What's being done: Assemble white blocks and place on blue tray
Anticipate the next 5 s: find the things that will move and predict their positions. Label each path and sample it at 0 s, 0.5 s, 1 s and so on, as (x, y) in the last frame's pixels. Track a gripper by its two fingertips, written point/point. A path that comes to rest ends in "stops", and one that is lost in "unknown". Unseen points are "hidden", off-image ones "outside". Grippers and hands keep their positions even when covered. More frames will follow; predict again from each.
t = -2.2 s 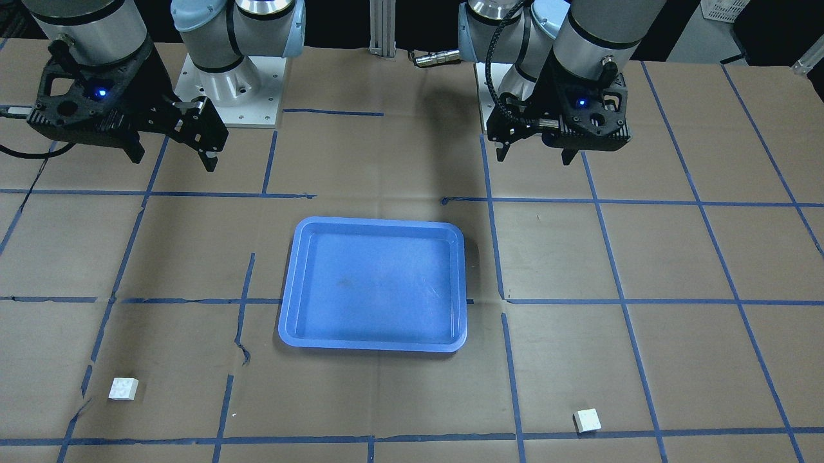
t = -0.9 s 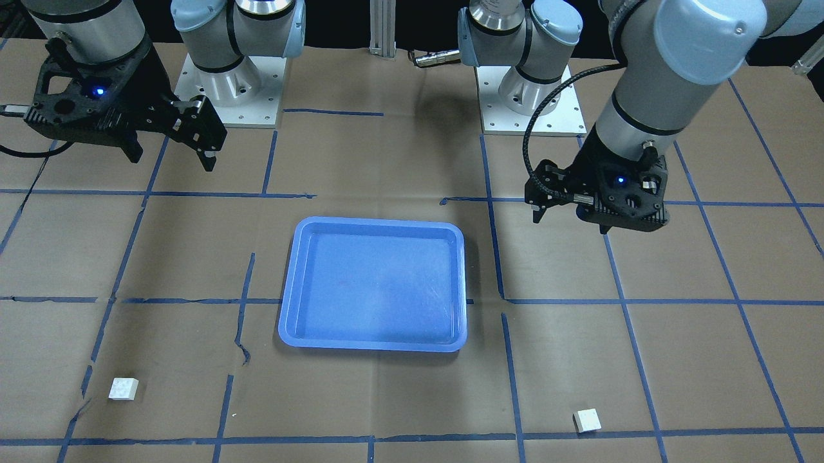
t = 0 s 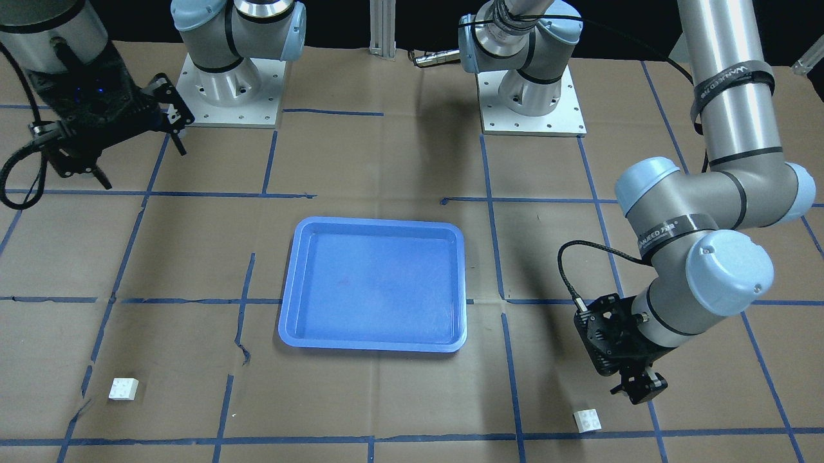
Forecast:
small white block: (587, 419) (587, 419) (587, 419) (587, 419) (563, 401) (537, 381) (487, 347) (433, 310) (383, 277) stops
robot's left gripper: (612, 384)/(586, 333) (605, 430)/(591, 378) (600, 444)/(589, 395) (591, 435)/(585, 407) (596, 427)/(591, 405) (553, 398)/(550, 376) (463, 341)/(462, 320) (404, 297)/(404, 279) (390, 284)/(389, 268) (387, 286)/(387, 262) (423, 269)/(417, 227)
robot's right gripper: (179, 153)/(111, 183) (83, 157)/(23, 203) (25, 197)/outside (28, 245)/outside (50, 290)/(28, 350) (72, 331)/(53, 391) (97, 352)/(78, 410) (114, 359)/(97, 414) (130, 357)/(113, 410) stops

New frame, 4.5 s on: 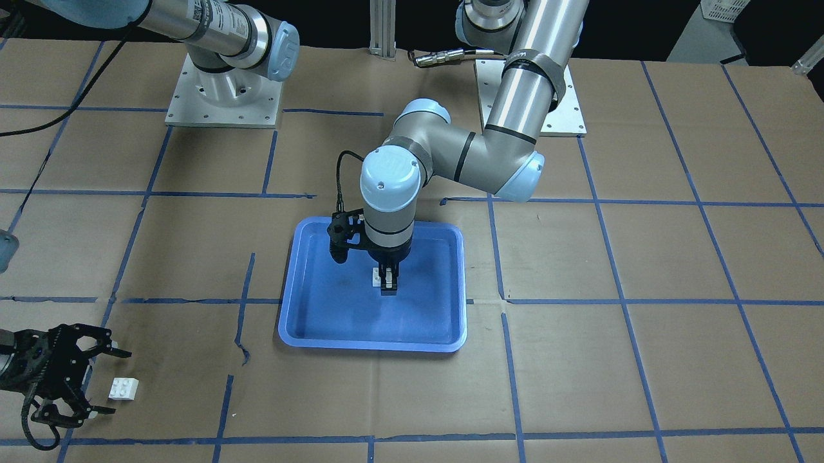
small white block: (124, 388) (124, 388) (125, 387) (122, 389) (112, 398) (144, 386) (214, 355) (284, 324) (314, 307) (333, 294) (352, 281)
robot's left gripper: (387, 286)/(387, 263) (418, 272)/(413, 231) (479, 206)/(456, 162) (513, 170)/(462, 142) (559, 169)/(496, 163) (568, 166)/(503, 161) stops
robot's right gripper: (130, 358)/(114, 410) (130, 362)/(116, 406) (125, 373)/(117, 399) (121, 378)/(115, 399) (113, 385)/(105, 406) (109, 389)/(100, 412) (174, 359)/(170, 381) (273, 315)/(272, 335) (329, 292)/(328, 309) (345, 273)/(344, 289) (352, 269)/(351, 284)

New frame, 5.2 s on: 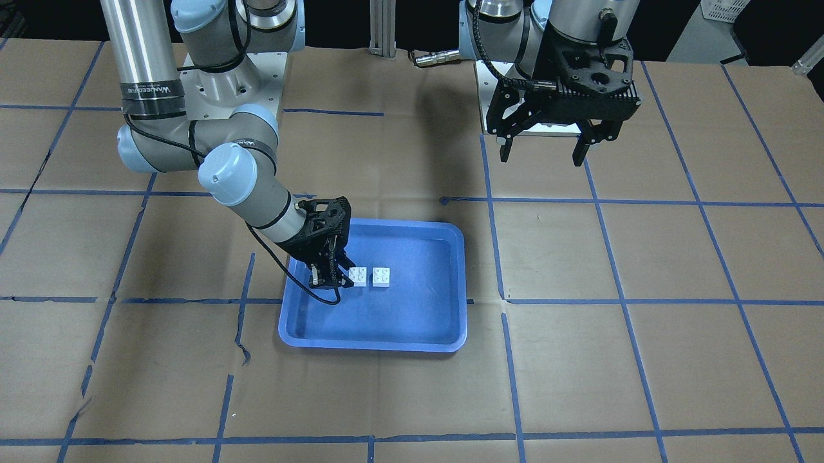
robot's left gripper: (572, 162)/(506, 157) (572, 158)/(506, 153) (573, 157)/(506, 152) (574, 156)/(507, 151) (574, 156)/(507, 151) (573, 154)/(507, 149) (577, 147)/(511, 142) (584, 141)/(518, 137) stops
robot's right gripper: (354, 268)/(352, 283) (360, 265)/(359, 280) (360, 265)/(359, 280) (361, 268)/(360, 283) (362, 271)/(360, 286) (362, 270)/(360, 285) (362, 265)/(359, 288) (360, 256)/(353, 296) (359, 257)/(349, 298) (337, 256)/(317, 298) (274, 251)/(229, 286)

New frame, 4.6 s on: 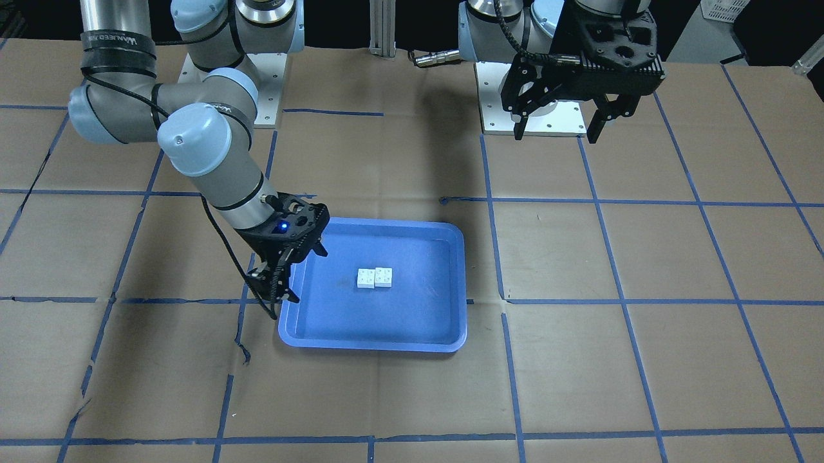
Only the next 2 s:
robot's right gripper: (323, 255)/(297, 297) (258, 249)/(207, 279) (217, 224)/(153, 228) (215, 186)/(149, 179) (222, 175)/(157, 168)

